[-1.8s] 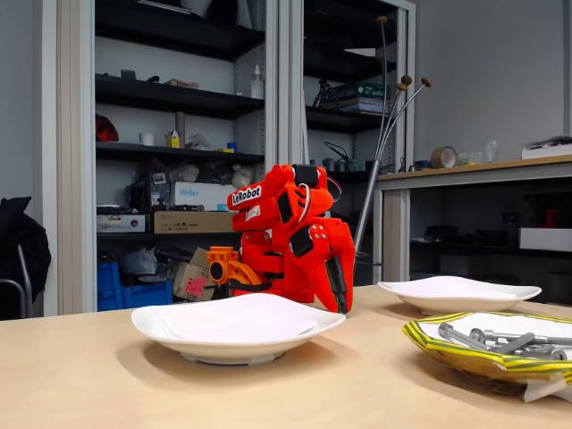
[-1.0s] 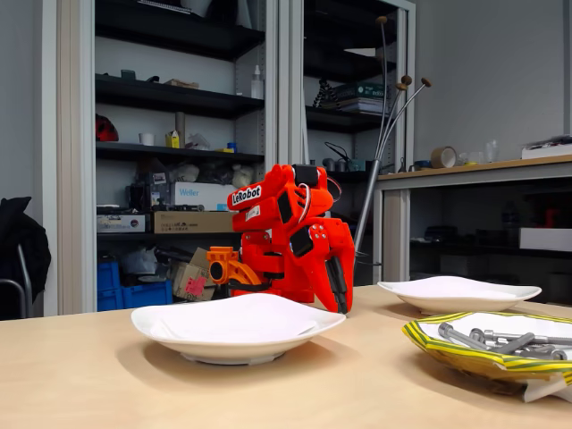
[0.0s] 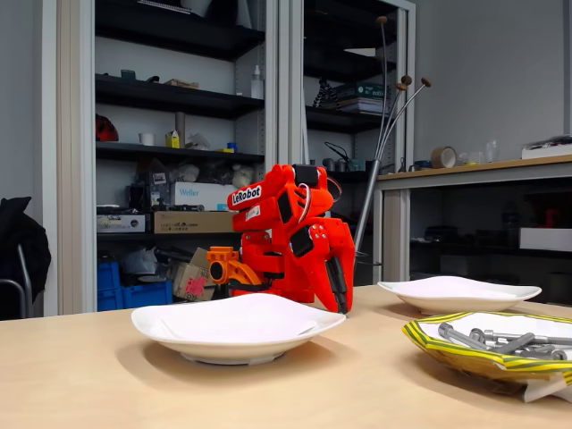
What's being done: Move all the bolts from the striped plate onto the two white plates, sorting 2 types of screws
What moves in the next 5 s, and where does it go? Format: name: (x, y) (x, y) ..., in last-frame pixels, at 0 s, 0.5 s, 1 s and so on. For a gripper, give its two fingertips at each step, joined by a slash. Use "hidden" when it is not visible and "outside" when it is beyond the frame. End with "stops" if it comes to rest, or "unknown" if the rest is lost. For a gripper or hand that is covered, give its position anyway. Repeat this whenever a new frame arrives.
long steel bolt: (511, 346) (511, 346) (511, 346) (511, 346) (511, 346) (515, 346) (523, 330) (485, 302) (372, 299) (265, 305) (223, 334)
long steel bolt: (527, 354) (527, 354) (527, 354) (527, 354) (527, 354) (527, 354) (510, 349) (490, 342) (504, 343) (516, 344) (516, 344)
short steel bolt: (533, 349) (533, 349) (533, 349) (533, 349) (533, 349) hidden hidden (508, 349) stops
gripper: (345, 317)/(343, 317) (332, 282)/(330, 281) (416, 266)/(416, 266) (489, 298)/(472, 299) (559, 299)/(540, 302) (559, 337)/(541, 341) (550, 374)/(548, 375) (537, 269)/(537, 269) (409, 262)/(409, 262) (266, 312)/(266, 312) (279, 315)/(265, 315)

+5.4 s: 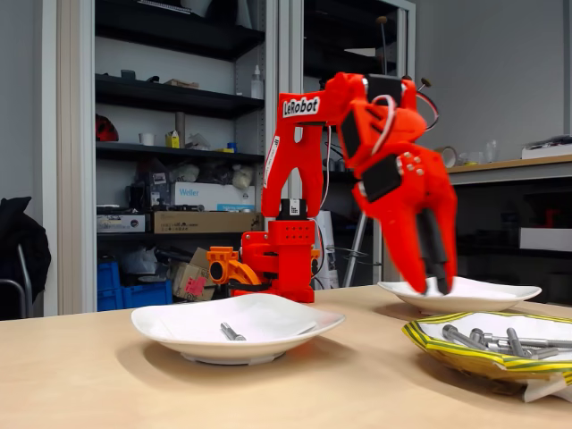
long steel bolt: (467, 340) (470, 343) (473, 345) (477, 333) (451, 301) (307, 287) (248, 322) (243, 331) stops
short steel bolt: (478, 340) (482, 341) (486, 343) (489, 344) (489, 344) (489, 344) (489, 344) (489, 344) (489, 344) (489, 344) hidden
gripper: (446, 299)/(433, 299) (475, 315)/(462, 316) (471, 345)/(460, 347) (473, 357)/(473, 357) (443, 300)/(443, 300) (291, 280)/(291, 280) (270, 301)/(257, 301) (429, 327)/(413, 328) (543, 295)/(524, 298) (556, 321)/(528, 332) (550, 358)/(527, 367)

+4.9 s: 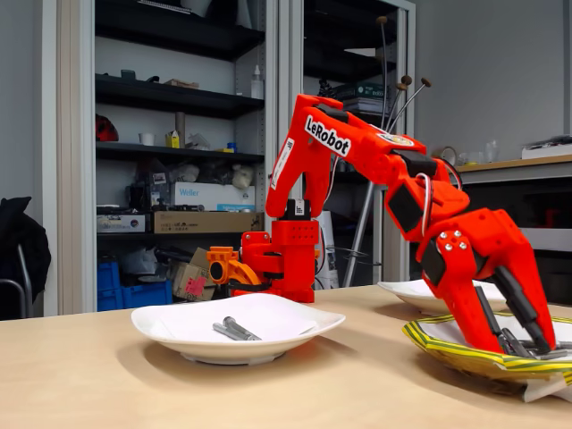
long steel bolt: (518, 345) (539, 353) (450, 337) (362, 321) (273, 305) (246, 328) stops
long steel bolt: (539, 344) (539, 344) (535, 343) (532, 342) (528, 341) (528, 341) (528, 341) (528, 341) (528, 341) (524, 342) (518, 342)
short steel bolt: hidden (487, 345) (483, 344) (479, 343) (476, 342) (476, 342) (476, 342) (476, 342) (476, 342) (473, 342) (469, 341)
short steel bolt: (551, 356) (554, 357) (551, 355) (548, 353) (544, 351) (544, 351) (544, 351) (544, 351) (544, 351) (541, 352) (536, 353)
short steel bolt: (515, 350) hidden hidden hidden (506, 349) stops
gripper: (550, 352)/(524, 362) (553, 366)/(552, 367) (522, 337)/(522, 337) (405, 272)/(405, 272) (279, 314)/(279, 314) (335, 314)/(315, 311) (479, 279)/(464, 275) (532, 329)/(521, 330) (535, 331)/(525, 332) (529, 325)/(522, 326) (534, 351)/(527, 353)

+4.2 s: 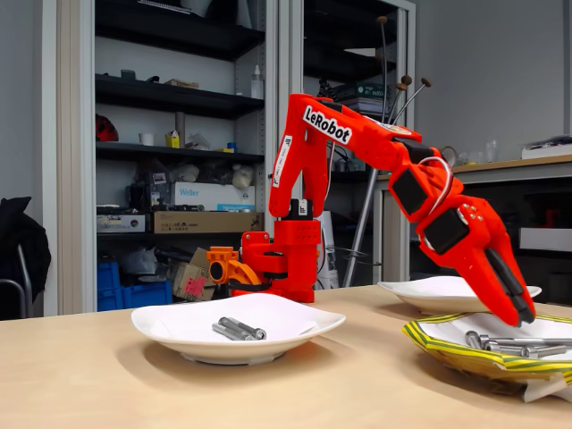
long steel bolt: (528, 341) (522, 342) (516, 342) (509, 342) (434, 281) (307, 281) (225, 319) (216, 332) stops
short steel bolt: (476, 342) (472, 342) (468, 341) stops
short steel bolt: (544, 351) (539, 352) (534, 354) (529, 355) (525, 355) (524, 355) (524, 355) (524, 355) (524, 355) (527, 356) (535, 357)
short steel bolt: (506, 349) (503, 349) (501, 349) (499, 349) (495, 349) (493, 349) (493, 349) (493, 349) (493, 349) (493, 349) hidden
gripper: (532, 324)/(524, 325) (533, 324)/(525, 326) (539, 359)/(533, 360) (514, 351)/(514, 351) (468, 284)/(468, 284) (295, 285)/(295, 285) (251, 308)/(239, 306) (406, 297)/(393, 295) (494, 314)/(485, 313) (516, 352)/(505, 353) (526, 366)/(519, 366)

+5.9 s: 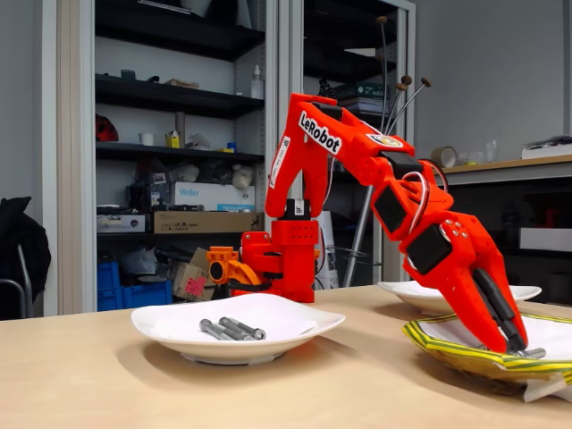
short steel bolt: hidden (470, 342) (467, 341) (469, 342) (470, 343) (488, 349) (489, 349) (491, 349) (493, 349) (493, 349) (489, 351)
short steel bolt: (493, 350) hidden (490, 348) (492, 347) (493, 347) (509, 352) (508, 351) (506, 351) (506, 351) (506, 351) (515, 352)
gripper: (521, 354)/(512, 355) (522, 359)/(513, 361) (527, 356)/(520, 357) (547, 365)/(542, 366) (470, 326)/(462, 327) (477, 355)/(465, 357) (481, 349)/(474, 351) (439, 338)/(445, 341) (461, 333)/(473, 333) (473, 347)/(483, 349) (479, 360)/(480, 361)

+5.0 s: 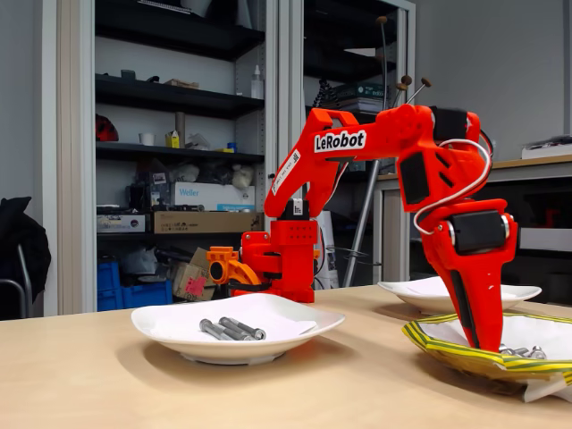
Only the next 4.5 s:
short steel bolt: (489, 351) (486, 303) (472, 272) (453, 265) hidden hidden hidden hidden hidden hidden
short steel bolt: (537, 354) (535, 353) (535, 353) (535, 353) (535, 353) (535, 353) (540, 353) (546, 354) (536, 353) (522, 354)
short steel bolt: (515, 352) (513, 352) (513, 352) (513, 352) (513, 352) (513, 352) (517, 353) (527, 355) (519, 354) (501, 351)
gripper: (479, 360)/(480, 361) (494, 308)/(494, 308) (473, 264)/(473, 264) (460, 270)/(457, 271) (504, 268)/(498, 270) (549, 314)/(560, 303) (492, 349)/(495, 347) (510, 362)/(516, 362) (528, 349)/(521, 351) outside

